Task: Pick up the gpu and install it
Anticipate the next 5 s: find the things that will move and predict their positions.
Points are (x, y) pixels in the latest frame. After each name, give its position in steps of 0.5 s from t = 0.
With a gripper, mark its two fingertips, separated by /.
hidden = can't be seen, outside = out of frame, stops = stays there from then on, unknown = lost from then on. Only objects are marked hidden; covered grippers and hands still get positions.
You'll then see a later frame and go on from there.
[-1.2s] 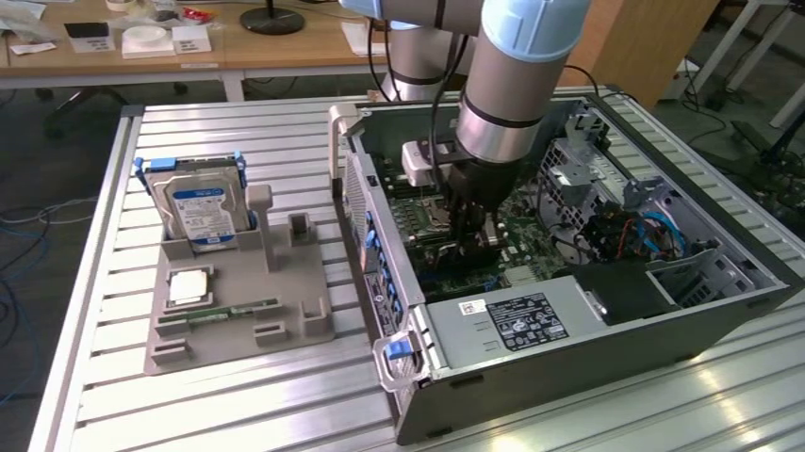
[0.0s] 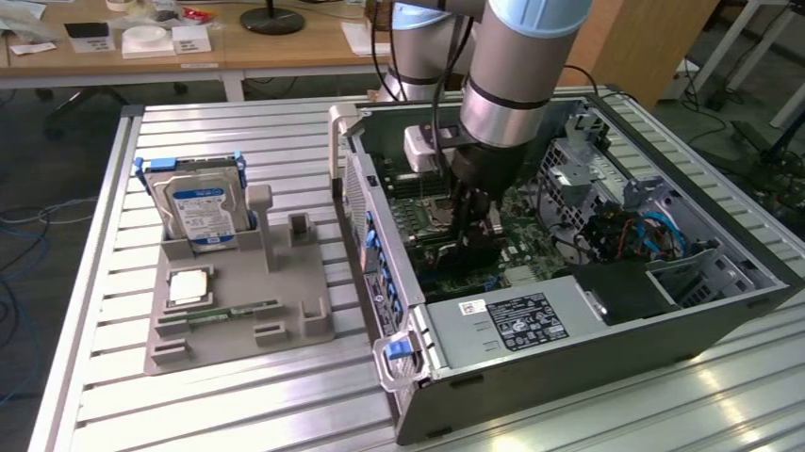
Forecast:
gripper: (456, 236)/(462, 250) (458, 228)/(464, 243) (460, 221)/(466, 236) (461, 219)/(467, 234) (461, 219)/(467, 234) (461, 219)/(467, 234) (462, 221)/(466, 231) (464, 226)/(464, 226) stops

